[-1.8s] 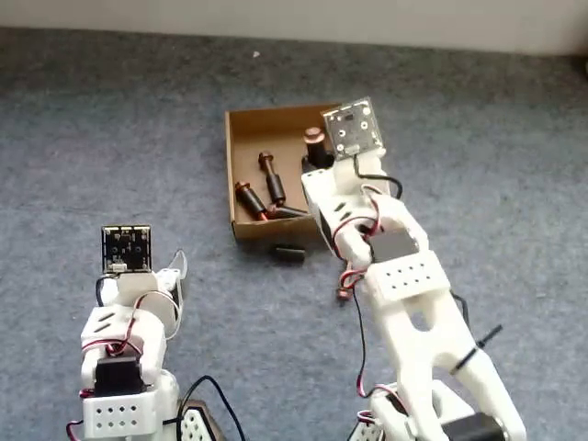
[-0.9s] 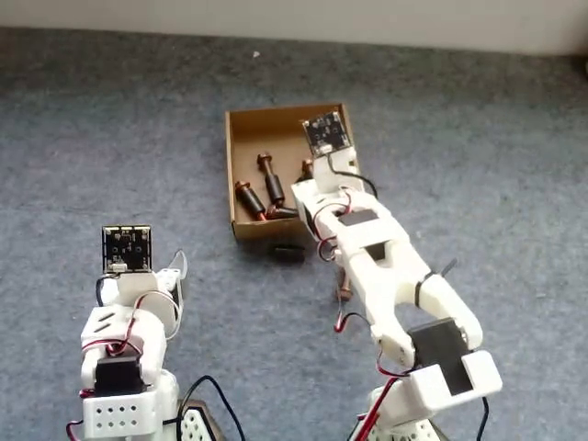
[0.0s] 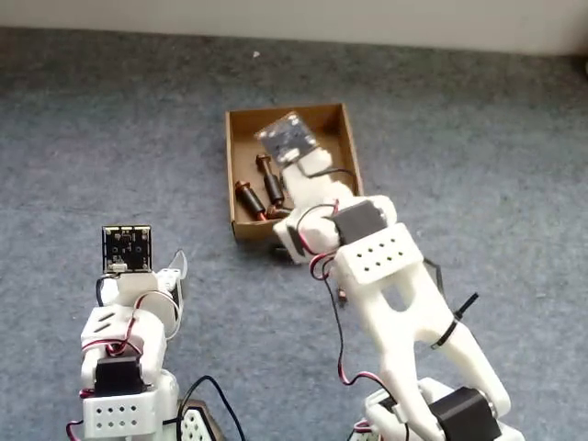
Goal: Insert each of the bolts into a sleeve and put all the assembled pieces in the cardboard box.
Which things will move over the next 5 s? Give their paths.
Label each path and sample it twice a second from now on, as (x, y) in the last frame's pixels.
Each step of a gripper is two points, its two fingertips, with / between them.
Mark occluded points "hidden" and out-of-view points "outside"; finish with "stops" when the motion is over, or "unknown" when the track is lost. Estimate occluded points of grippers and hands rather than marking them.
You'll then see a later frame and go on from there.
black sleeve: (288, 254) hidden hidden hidden hidden hidden hidden (417, 248) (455, 244) (472, 248) (477, 247)
left gripper: (136, 248)/(180, 250) (136, 248)/(180, 250) (136, 248)/(180, 250) (136, 248)/(180, 250) (136, 248)/(180, 250) (136, 248)/(180, 250) (149, 250)/(192, 255) (185, 250)/(225, 261) (234, 243)/(272, 261) (274, 236)/(313, 254) (315, 247)/(351, 259)
right gripper: (292, 222)/(316, 209) (279, 255)/(303, 238) (277, 263)/(299, 243) (280, 263)/(297, 244) (283, 259)/(295, 244) (302, 245)/(317, 234) (348, 246)/(366, 240) (407, 248)/(427, 249) (445, 243)/(465, 249) (462, 245)/(480, 254) (468, 243)/(485, 253)

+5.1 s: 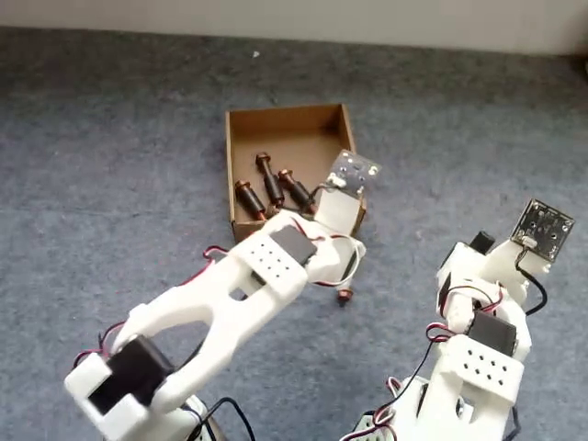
copper bolt: (347, 271) (347, 271) (339, 266) (324, 275) (304, 279) (302, 279) (301, 279) (302, 279) (291, 269) (270, 252) (249, 235)
left gripper: (323, 250)/(358, 261) (333, 262)/(361, 273) (334, 259)/(353, 269) (324, 251)/(338, 259) (294, 242)/(314, 248) (262, 249)/(293, 251) (283, 267)/(313, 272) (292, 279)/(311, 287) (283, 272)/(296, 275) (264, 257)/(276, 253) (245, 243)/(256, 232)

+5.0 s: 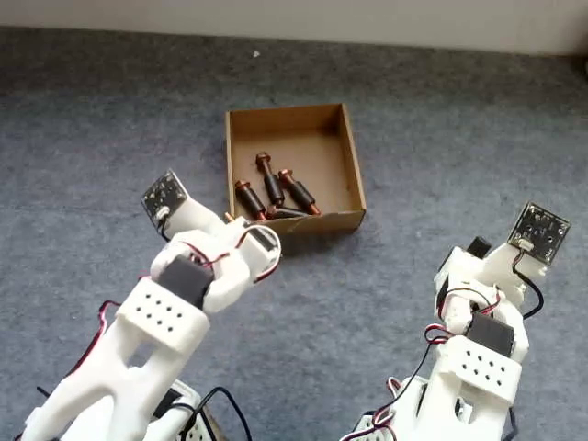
copper bolt: (249, 235) (291, 257) (291, 257) (291, 257) (291, 257) (291, 257) (291, 257) hidden hidden hidden hidden
left gripper: (245, 243)/(256, 232) (270, 246)/(304, 216) (272, 234)/(321, 246) (255, 245)/(289, 273) (255, 250)/(271, 292) (273, 244)/(272, 289) (300, 246)/(296, 285) (311, 251)/(306, 282) (307, 245)/(302, 274) (306, 242)/(300, 276) (304, 244)/(300, 269)

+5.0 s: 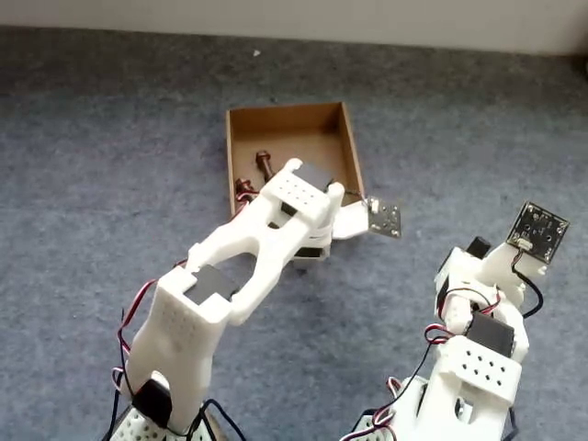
black sleeve: (474, 252) (474, 252) (470, 252) (461, 252) (431, 246) (380, 234) (325, 238) (279, 256) (266, 256) stops
copper bolt: hidden hidden hidden hidden hidden (274, 204) (263, 197) (240, 202) (241, 212) (256, 225) (258, 227)
left gripper: (304, 244)/(300, 270) (301, 241)/(299, 259) (297, 231)/(297, 246) (292, 216)/(295, 229) (286, 203)/(293, 215) (277, 194)/(290, 202) (257, 183)/(276, 188) (225, 188)/(252, 189) (222, 199)/(248, 201) (235, 212)/(263, 215) (236, 214)/(265, 217)
right gripper: (465, 247)/(482, 258) (465, 247)/(482, 258) (460, 248)/(478, 258) (451, 249)/(470, 258) (420, 245)/(440, 250) (368, 237)/(391, 234) (313, 247)/(336, 237) (268, 263)/(290, 248) (253, 262)/(276, 246) stops

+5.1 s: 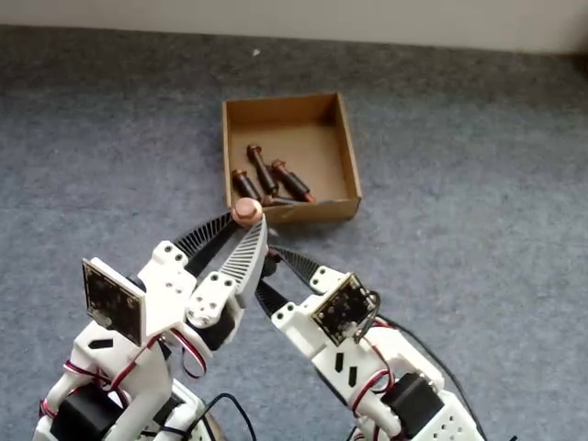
black sleeve: (265, 260) (264, 261) (267, 257) (271, 254) (273, 248) (289, 239) (306, 237) (310, 211) (304, 166) (315, 145) (323, 159)
copper bolt: (257, 227) (255, 230) (255, 231) (254, 232) (271, 238) (290, 232) (306, 232) (309, 206) (303, 160) (315, 141) (323, 157)
left gripper: (235, 213)/(264, 216) (233, 215)/(262, 219) (232, 217)/(261, 220) (231, 219)/(260, 220) (250, 222)/(290, 238) (252, 221)/(294, 243) (217, 218)/(238, 227) (191, 226)/(198, 226) (186, 242)/(195, 244) stops
right gripper: (253, 266)/(272, 247) (252, 266)/(271, 248) (255, 263)/(274, 245) (259, 260)/(277, 242) (261, 247)/(286, 227) (277, 235)/(304, 218) (293, 235)/(318, 222) (296, 212)/(321, 202) (291, 172)/(315, 161) (303, 152)/(325, 144) (312, 162)/(334, 155)

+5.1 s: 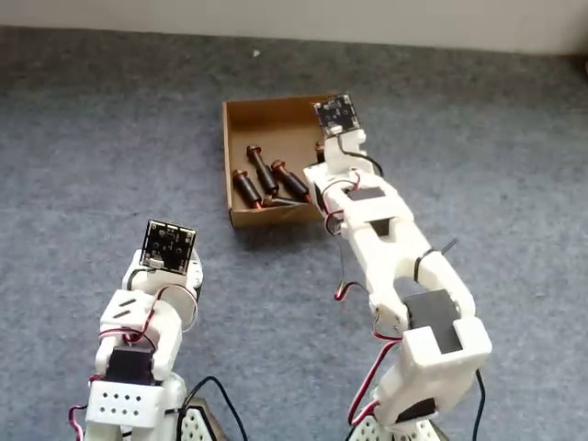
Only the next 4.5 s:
black sleeve: (324, 163) hidden (311, 176) stops
copper bolt: (324, 162) (325, 170) (311, 173) stops
left gripper: (186, 245)/(194, 247) (186, 245)/(194, 247) (186, 245)/(194, 247) (186, 245)/(194, 247) (186, 245)/(194, 247) (186, 250)/(194, 252) (186, 275)/(194, 277) (187, 305)/(195, 308) stops
right gripper: (313, 165)/(335, 159) (322, 159)/(348, 152) (334, 190)/(354, 185) (342, 234)/(352, 231) (344, 243)/(351, 240) (364, 270)/(372, 268) (372, 293)/(380, 291) (376, 313)/(384, 311) stops

